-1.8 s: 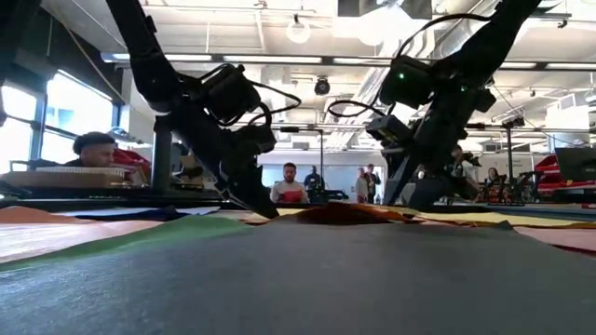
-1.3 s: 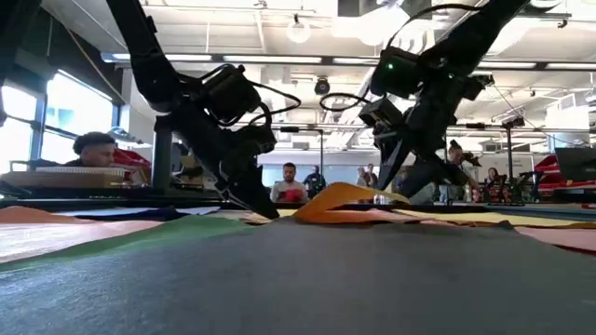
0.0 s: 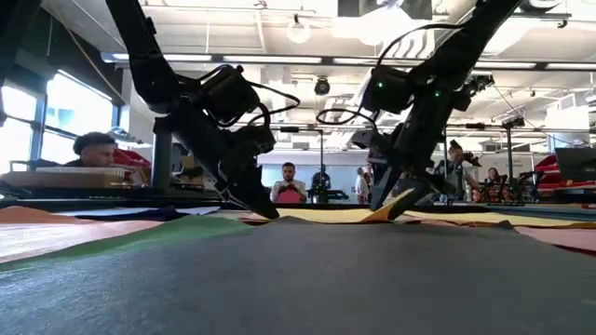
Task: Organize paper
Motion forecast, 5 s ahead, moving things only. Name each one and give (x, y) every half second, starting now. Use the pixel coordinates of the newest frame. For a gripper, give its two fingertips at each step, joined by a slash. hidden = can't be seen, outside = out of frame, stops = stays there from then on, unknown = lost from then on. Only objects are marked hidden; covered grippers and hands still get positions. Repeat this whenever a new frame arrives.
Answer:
yellow paper sheet: (332, 214) (333, 213) (356, 198) (419, 194) (492, 194) (530, 197) (520, 205) (521, 206) (511, 214) stops
left gripper: (274, 219)/(279, 216) (276, 219)/(282, 216) (274, 193)/(278, 191) (272, 187)/(276, 184) stops
right gripper: (373, 210)/(390, 220) (371, 213)/(381, 218) (386, 190)/(392, 188) (443, 180)/(449, 176) (510, 174)/(515, 170) (549, 175)/(553, 171) (546, 183)/(550, 179) (542, 188)/(548, 184) (547, 206)/(552, 202) (550, 205)/(560, 198) (534, 209)/(561, 193)

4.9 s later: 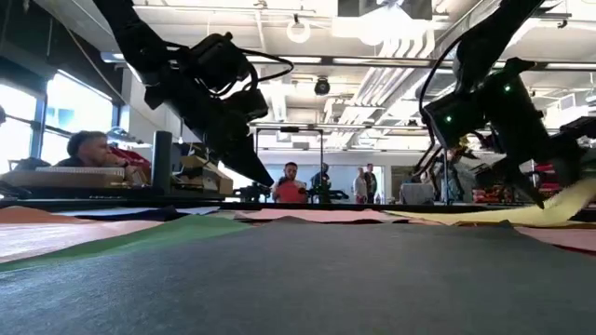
yellow paper sheet: (512, 215) (506, 217) (500, 218) stops
pink paper sheet: (314, 215) (314, 215) (314, 215) (310, 215) (305, 214) (294, 214) (297, 213) (305, 211) (300, 212) (309, 204) (309, 206)
left gripper: (271, 186)/(275, 182) (278, 192)/(282, 188) (285, 197)/(290, 194) (277, 206)/(282, 203) (264, 215)/(270, 212) (258, 202)/(263, 199) (258, 219)/(263, 215) stops
right gripper: (543, 208)/(571, 190) (496, 213)/(522, 203) (450, 218)/(473, 217) (435, 215)/(457, 216) (429, 209)/(450, 211) (385, 183)/(403, 190) (362, 201)/(381, 214) (347, 195)/(366, 209) (355, 198)/(375, 206) stops

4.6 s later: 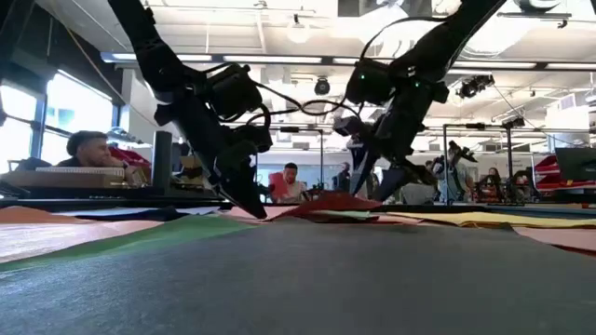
pink paper sheet: (309, 206) (309, 206) (309, 206) (306, 202) (304, 205) (301, 209) (300, 212) stops
right gripper: (352, 196)/(374, 205) (352, 196)/(374, 204) (351, 195)/(373, 204) (343, 196)/(366, 204) (345, 198)/(368, 207) (349, 203)/(369, 212) (344, 196)/(362, 205) (337, 188)/(353, 198) (335, 196)/(349, 205) (333, 202)/(347, 209) (338, 206)/(354, 211)

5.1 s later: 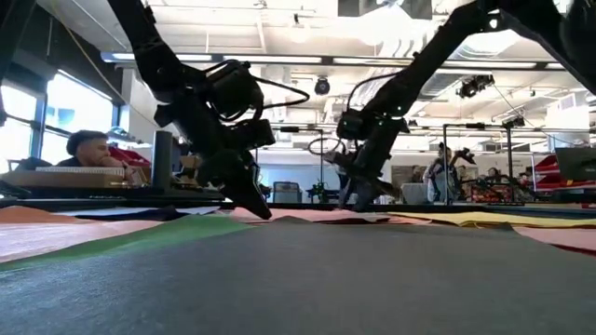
pink paper sheet: (304, 214) (307, 211) (307, 211) (306, 211) (315, 203) (316, 196) (301, 191) (303, 189) (307, 187) (324, 177) (368, 174)
left gripper: (267, 220)/(272, 216) (267, 220)/(272, 216) (267, 220)/(272, 216) (266, 219)/(271, 215) (266, 204)/(270, 201) (271, 175)/(275, 171) (280, 163)/(283, 156) (283, 175)/(285, 169) (283, 167)/(286, 162) (282, 147)/(285, 143) (281, 117)/(283, 111)
right gripper: (340, 207)/(356, 211) (336, 204)/(354, 209) (334, 204)/(352, 209) (338, 204)/(350, 207) (343, 186)/(349, 189) (334, 166)/(338, 168) (318, 162)/(323, 164) (318, 158)/(323, 160) (321, 139)/(327, 141) (318, 146)/(323, 147) (353, 158)/(357, 157)

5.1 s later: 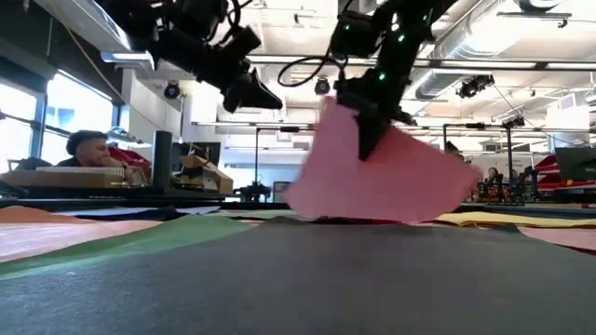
pink paper sheet: (378, 174) (521, 140) (568, 209) (561, 236) (559, 247) (566, 244) (577, 241) (582, 239) (583, 239) (587, 238) (587, 234)
dark gray paper sheet: (316, 279) (316, 279) (316, 279) (316, 279) (316, 279) (326, 280) (343, 281) (350, 282) (350, 282) (349, 282) (345, 282)
green paper sheet: (140, 243) (140, 243) (140, 243) (140, 243) (140, 243) (145, 244) (155, 245) (158, 246) (158, 246) (157, 245) (153, 244)
left gripper: (280, 110)/(283, 104) (267, 121)/(270, 115) (266, 124)/(269, 118) (264, 126)/(268, 121) (269, 146)/(273, 140) (277, 165)/(282, 159) (285, 175)/(290, 169) (302, 186)/(307, 179) (328, 178)/(334, 171) (353, 235)/(362, 230) (346, 234)/(354, 228)
right gripper: (361, 160)/(366, 158) (470, 75)/(476, 73) outside outside (403, 208)/(414, 210) (426, 215)/(437, 218) (465, 227)/(475, 230) (431, 219)/(441, 223) (419, 210)/(430, 215) (511, 240)/(527, 248) outside

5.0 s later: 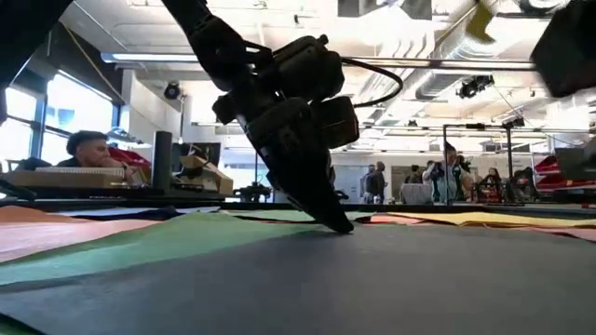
pink paper sheet: (587, 234) (587, 234) (587, 234) (587, 234) (584, 234) (583, 234) (583, 234) (583, 234) (582, 234) (577, 235) (573, 236)
dark gray paper sheet: (345, 282) (338, 282) (332, 281) (332, 281) (326, 280) (324, 280) (324, 280) (323, 280) (316, 278) (308, 277) (301, 276)
green paper sheet: (153, 244) (144, 243) (136, 242) (136, 242) (126, 242) stops
left gripper: (346, 234)/(354, 228) (335, 233)/(343, 228) (324, 233)/(332, 228) (324, 233)/(332, 228) (311, 233)/(320, 229) (358, 196)/(366, 190) (377, 185)/(383, 178) (403, 160)/(408, 153) (428, 149)/(434, 141) (453, 189)/(459, 184) (478, 230)/(485, 227)

